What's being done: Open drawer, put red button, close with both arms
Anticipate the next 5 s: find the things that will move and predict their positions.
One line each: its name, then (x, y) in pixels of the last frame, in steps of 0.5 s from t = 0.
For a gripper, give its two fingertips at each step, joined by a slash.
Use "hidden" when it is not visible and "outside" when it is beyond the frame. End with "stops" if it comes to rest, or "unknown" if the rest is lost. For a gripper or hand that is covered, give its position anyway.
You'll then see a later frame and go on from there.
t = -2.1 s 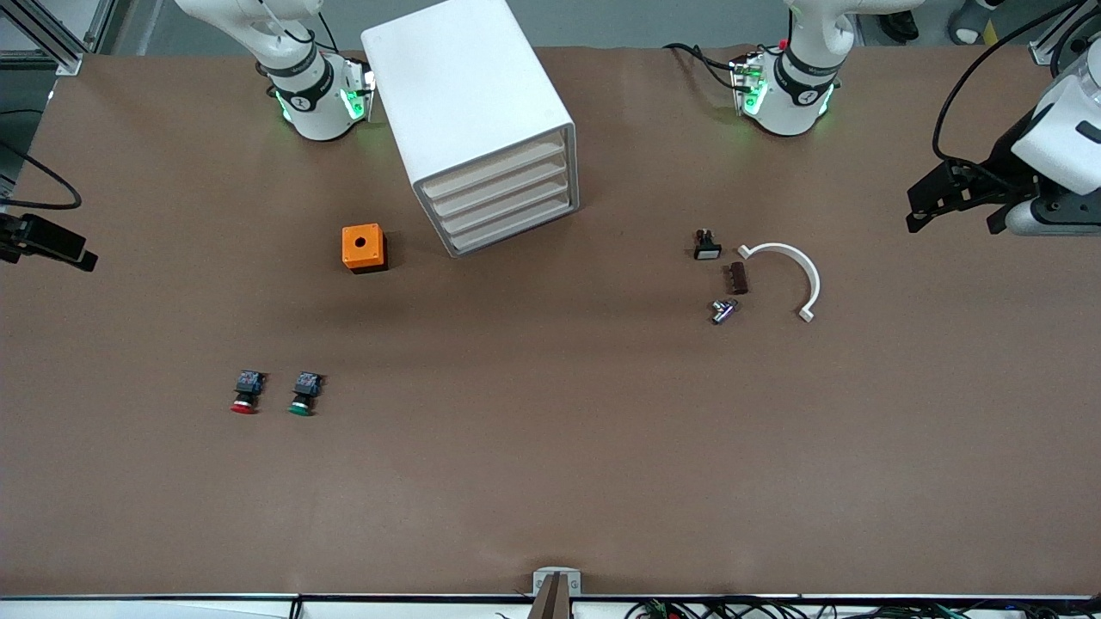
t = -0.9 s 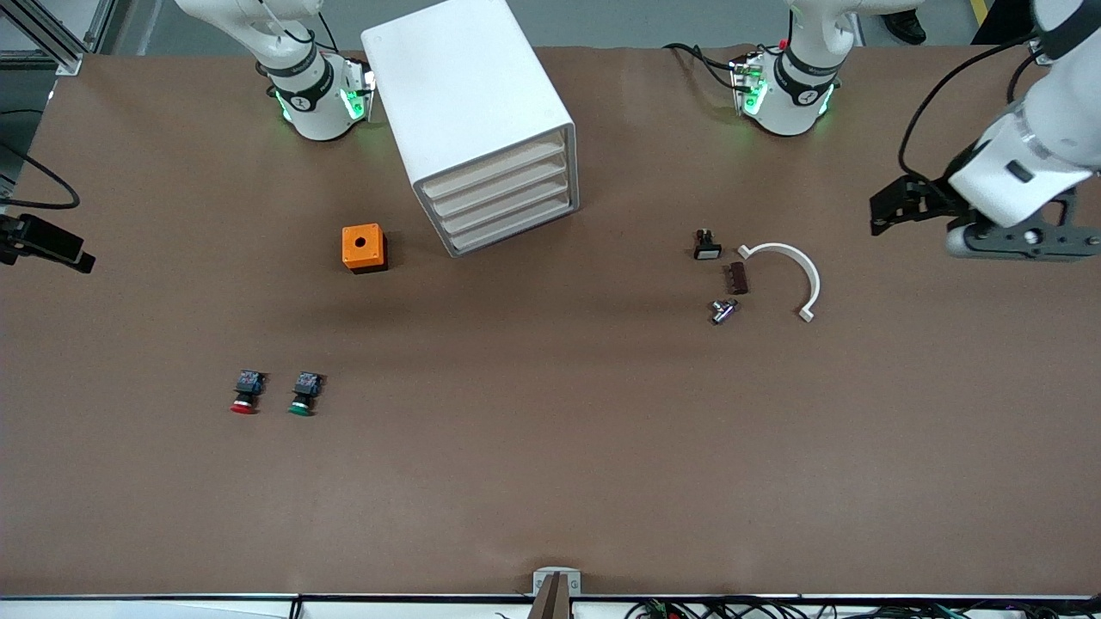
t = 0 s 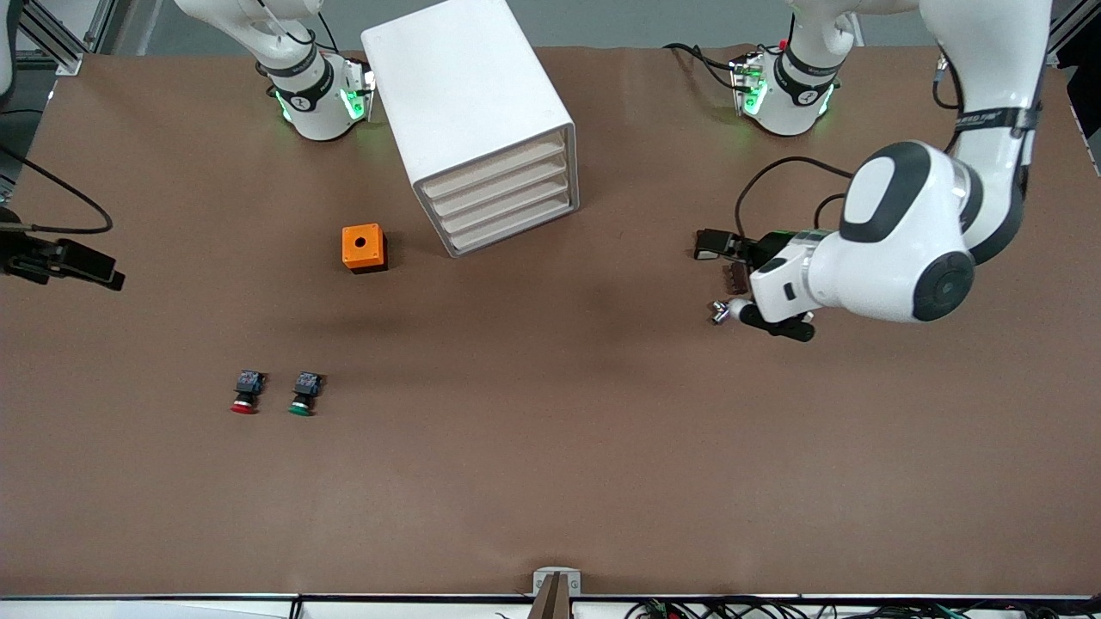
white drawer: (478, 139) (478, 139) (478, 139) (478, 139) (478, 139) (478, 139) (478, 139) (478, 139) (479, 141) (485, 153) (497, 183)
robot's left gripper: (698, 242)/(742, 258) (621, 232)/(658, 249) (562, 226)/(588, 247) (534, 208)/(550, 234) (512, 193)/(524, 218) (500, 184)/(511, 209) (492, 182)/(499, 198) (491, 185)/(493, 191) (491, 187)/(493, 191) (493, 198)/(494, 202) (507, 235)/(509, 239)
robot's right gripper: (53, 279)/(121, 285) (111, 325)/(173, 329) (162, 353)/(215, 358) (183, 367)/(231, 373) (199, 378)/(244, 387) (208, 378)/(251, 390) (218, 381)/(260, 392) (222, 379)/(264, 390) (236, 379)/(259, 385) (239, 377)/(257, 382) (235, 360)/(255, 365)

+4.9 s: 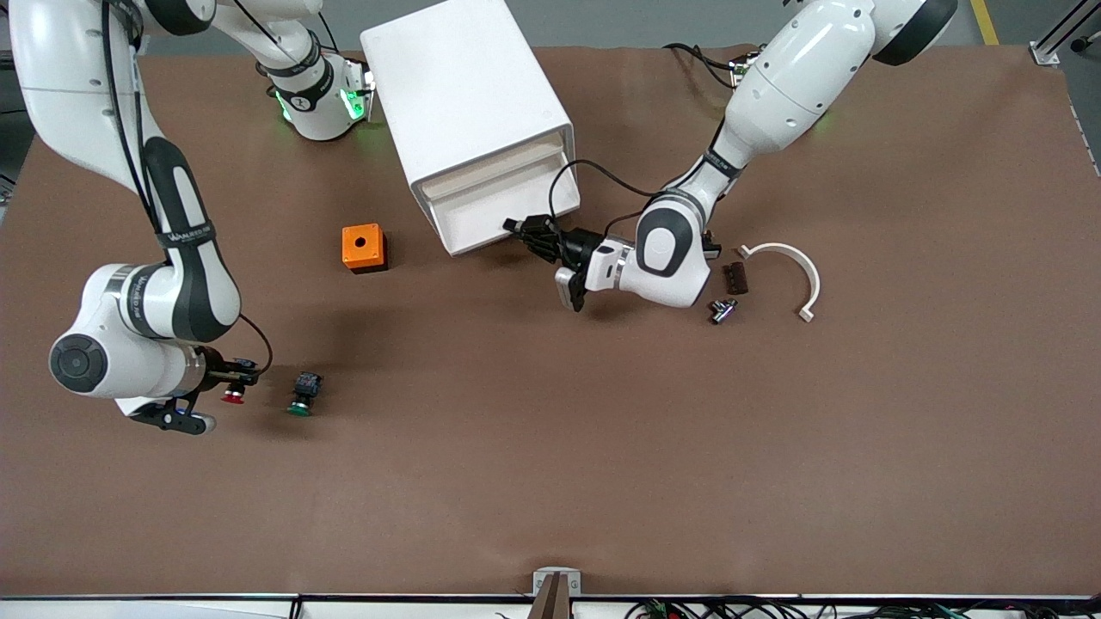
red push button: (239, 382) (256, 343) (338, 302) (436, 265) (473, 259) (504, 254) (513, 250) stops
white drawer: (494, 175) (506, 207) (513, 224) stops
robot's left gripper: (503, 226)/(505, 229) (516, 258)/(517, 262) (522, 276)/(524, 279) (528, 277)/(538, 287) (562, 308)/(588, 312) (596, 328)/(638, 328) (621, 334)/(668, 330) (616, 340)/(664, 334) (604, 344)/(651, 335) (582, 334)/(628, 323) (556, 315)/(601, 303)
robot's right gripper: (234, 368)/(253, 372) (251, 325)/(272, 333) (340, 280)/(358, 294) (440, 241)/(454, 259) (488, 230)/(499, 250) (514, 235)/(523, 254) (522, 230)/(531, 249) (521, 234)/(530, 253) (520, 232)/(531, 256) (495, 202)/(518, 249) (403, 194)/(438, 242)

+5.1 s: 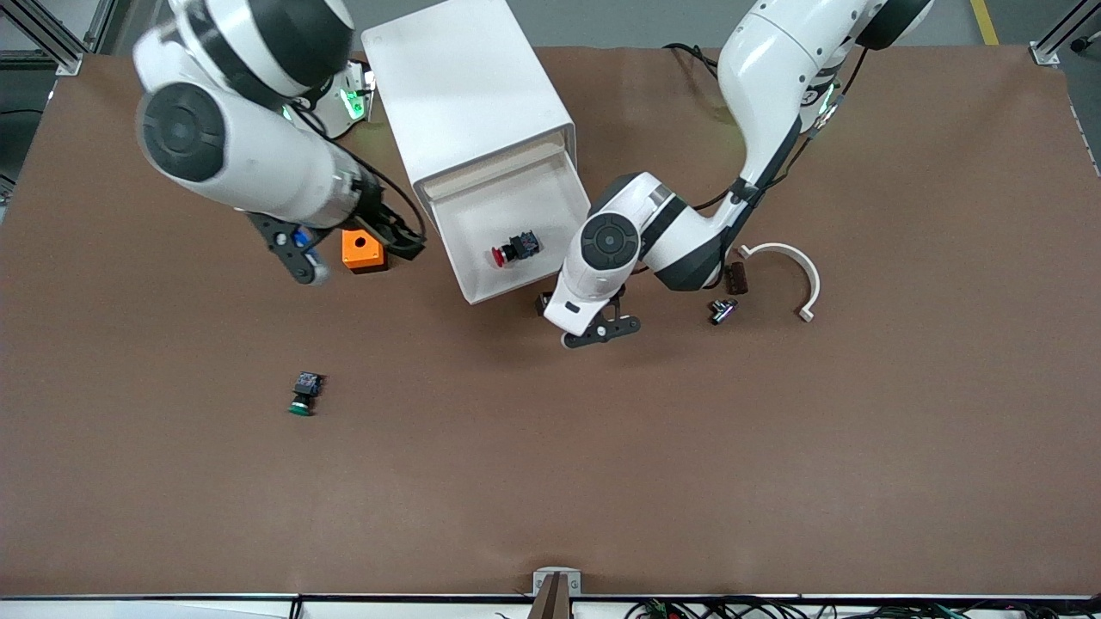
red push button: (514, 249) (508, 235) (502, 220) (494, 196) (489, 182) hidden hidden hidden hidden hidden hidden
white drawer: (513, 225) (507, 210) (500, 194) (492, 170) (485, 154) (478, 139) stops
robot's left gripper: (552, 311)/(597, 299) (529, 289)/(575, 279) (508, 264)/(553, 256) (491, 241)/(536, 234) (483, 226)/(527, 218) (475, 214)/(518, 206) (492, 248)/(536, 238) (569, 312)/(617, 304) (654, 344)/(706, 345) (769, 359)/(826, 370) (900, 349)/(967, 353)
robot's right gripper: (383, 193)/(421, 239) (264, 195)/(316, 220) (163, 223)/(221, 231) (95, 242)/(159, 246) (62, 240)/(128, 246) (54, 239)/(121, 245) (33, 238)/(100, 245) (44, 244)/(111, 250) (29, 243)/(98, 251) stops

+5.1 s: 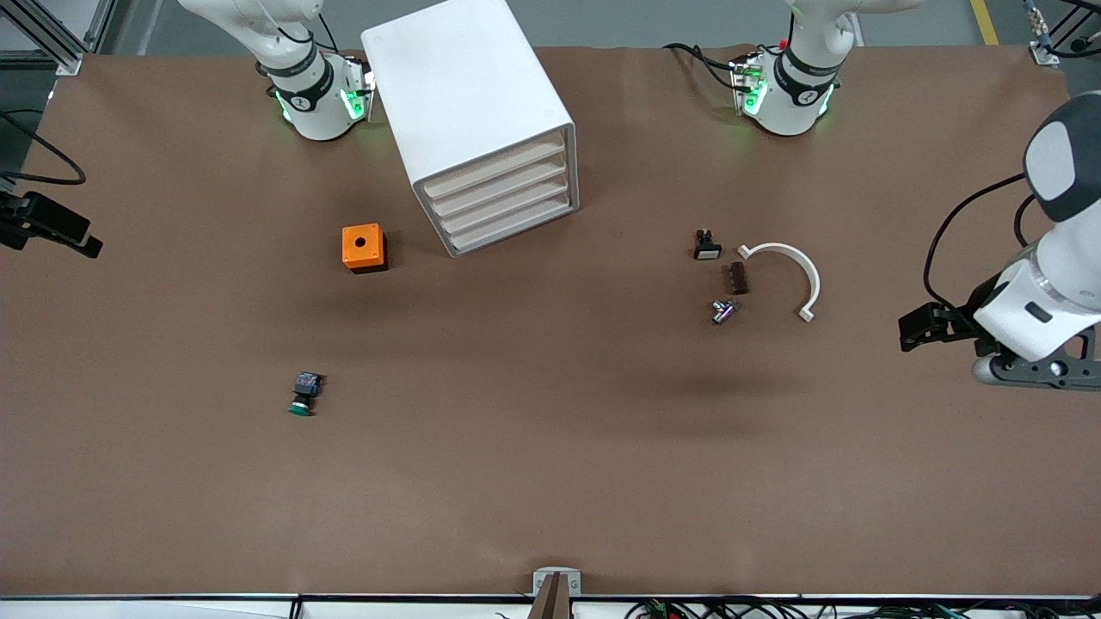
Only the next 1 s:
robot's left gripper: (905, 346)/(974, 350) (941, 322)/(1015, 320) (971, 291)/(1047, 286)

